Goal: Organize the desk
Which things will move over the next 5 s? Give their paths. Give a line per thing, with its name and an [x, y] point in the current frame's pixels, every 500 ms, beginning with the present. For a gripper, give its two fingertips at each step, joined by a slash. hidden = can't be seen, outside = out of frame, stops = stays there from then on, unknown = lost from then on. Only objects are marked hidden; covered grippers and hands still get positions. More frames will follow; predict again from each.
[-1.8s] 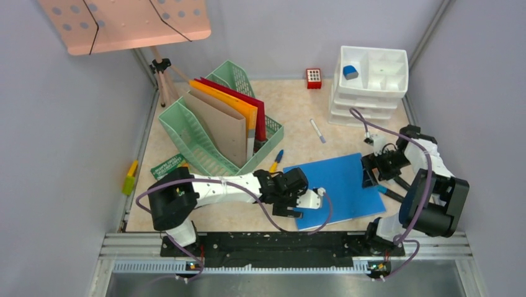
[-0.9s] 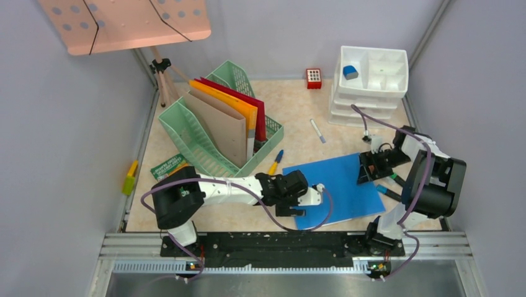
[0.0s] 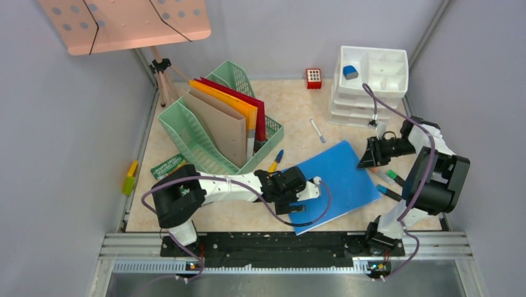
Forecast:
blue folder: [328, 187] [328, 186] [329, 185] [335, 175] [337, 172] [332, 168] [333, 167] [333, 166] [334, 161] [334, 152] [332, 116]
robot's left gripper: [283, 185]/[286, 208] [281, 185]/[285, 208] [282, 183]/[286, 206] [283, 170]/[289, 193] [296, 168]/[304, 191] [315, 193]/[319, 218] [321, 189]/[326, 212] [321, 187]/[323, 202] [324, 184]/[324, 188] [325, 160]/[325, 162] [322, 127]/[323, 129]
robot's right gripper: [357, 168]/[360, 167] [354, 170]/[355, 170] [355, 169]/[355, 169] [361, 157]/[362, 157] [361, 157]/[361, 157] [360, 158]/[360, 158] [360, 157]/[360, 157] [360, 157]/[360, 157] [364, 148]/[364, 148] [362, 142]/[364, 143] [368, 114]/[376, 116]

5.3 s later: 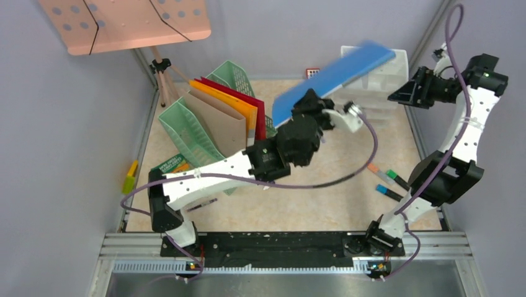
blue folder: [333, 82] [336, 63] [339, 67] [343, 71] [340, 75] [335, 79] [362, 58] [361, 62] [336, 86] [334, 103] [330, 103]
robot's left gripper: [311, 90]/[313, 93] [313, 63]/[316, 66] [328, 75]/[329, 78] [334, 80]/[335, 82] [339, 93]/[339, 95] [337, 103]/[337, 106] [331, 109]/[338, 130] [286, 78]/[306, 102] [279, 74]/[297, 91] [289, 76]/[302, 92] [309, 98]/[309, 98]
robot's right gripper: [387, 98]/[397, 102] [391, 84]/[397, 88] [393, 65]/[398, 64] [383, 66]/[386, 71] [364, 73]/[367, 79] [363, 82]/[363, 82] [385, 62]/[385, 62] [383, 65]/[383, 65] [365, 92]/[366, 91] [363, 105]/[363, 104] [363, 106]/[363, 105]

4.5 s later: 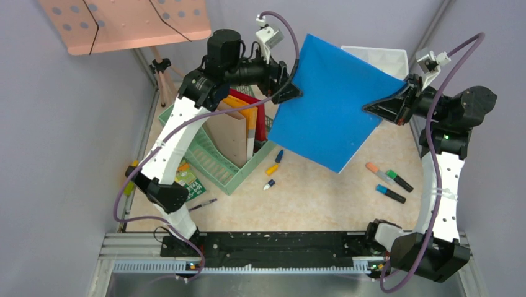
blue folder: [334, 103] [330, 103] [327, 102] [325, 102] [327, 103] [332, 95] [343, 64] [305, 72] [264, 81] [245, 84] [237, 85]
robot's left gripper: [289, 76]/[302, 93] [309, 98]/[309, 98] [308, 100]/[308, 100] [304, 94]/[304, 94] [304, 93]/[304, 93] [299, 89]/[302, 94] [266, 75]/[281, 90] [225, 69]/[250, 84] [205, 79]/[231, 94] [175, 95]/[204, 104] [149, 104]/[178, 111]
robot's right gripper: [363, 105]/[363, 105] [363, 106]/[363, 105] [359, 112]/[361, 104] [351, 119]/[353, 112] [345, 120]/[345, 116] [347, 112]/[347, 111] [351, 83]/[352, 82] [311, 81]/[312, 79] [273, 98]/[275, 96] [257, 100]/[258, 98] [254, 97]/[255, 95]

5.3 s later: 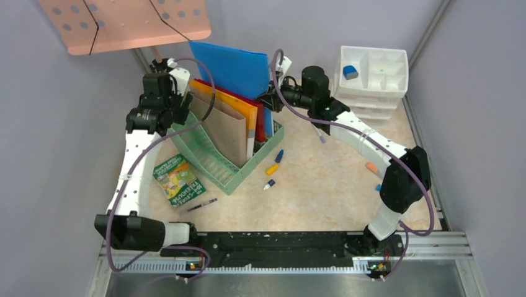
blue folder: [235, 86] [233, 85] [232, 90] [232, 96] [231, 102] [231, 109] stops
robot's left gripper: [154, 105]/[178, 113] [162, 110]/[177, 116] [163, 111]/[178, 117] [164, 112]/[177, 117] [164, 112]/[177, 117] [165, 111]/[178, 117] [166, 111]/[179, 117] [165, 109]/[181, 118] [156, 101]/[181, 110] [159, 109]/[188, 114] [164, 125]/[193, 131]
robot's right gripper: [253, 99]/[254, 97] [250, 98]/[251, 97] [248, 108]/[250, 107] [248, 108]/[249, 107] [248, 118]/[250, 116] [252, 133]/[256, 127] [256, 126]/[265, 115] [281, 109]/[294, 99] [307, 100]/[323, 89] [327, 110]/[350, 100] [335, 136]/[357, 125]

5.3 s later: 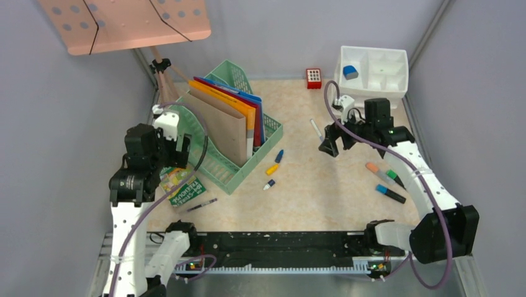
green paperback book: [178, 180] [178, 180] [178, 180] [178, 180] [177, 180] [176, 180] [164, 168] [151, 154] [151, 142] [174, 134] [192, 126]
robot's left gripper: [155, 145]/[184, 151] [149, 172]/[177, 176] [149, 175]/[175, 176] [151, 195]/[173, 191] [159, 186]/[173, 182] [160, 182]/[161, 181] [149, 169]/[149, 169] [136, 152]/[136, 152] [124, 138]/[124, 138] [158, 131]/[158, 131] [165, 111]/[165, 111]
robot's right gripper: [320, 148]/[335, 134] [282, 171]/[287, 149] [264, 173]/[269, 152] [260, 175]/[266, 155] [260, 176]/[266, 156] [261, 178]/[267, 159] [262, 178]/[268, 160] [264, 178]/[269, 160] [263, 166]/[269, 146] [272, 143]/[281, 122] [267, 131]/[269, 112]

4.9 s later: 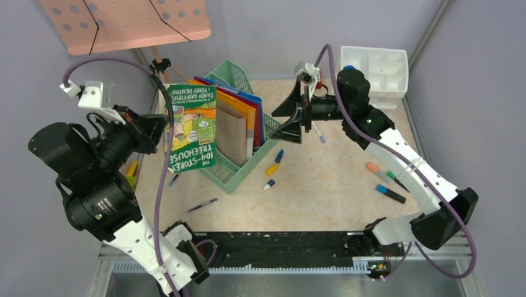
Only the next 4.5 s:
green paperback book: [192, 128] [188, 120] [184, 115] [186, 118] [194, 114] [203, 109] [212, 104] [249, 73] [280, 63] [312, 62]
robot's left gripper: [165, 114]/[165, 114] [159, 97]/[159, 97] [160, 99]/[160, 99] [161, 102]/[162, 102] [164, 106]/[164, 106] [165, 111]/[166, 111] [139, 104]/[169, 109] [129, 75]/[163, 88] [212, 70]/[234, 96] [277, 76]/[280, 106]
robot's right gripper: [269, 135]/[271, 115] [254, 119]/[255, 106] [223, 121]/[223, 114] [211, 121]/[209, 114] [201, 125]/[200, 120] [199, 125]/[198, 124] [220, 106]/[220, 106] [261, 65]/[261, 65] [289, 63]/[289, 65] [321, 66]/[321, 69]

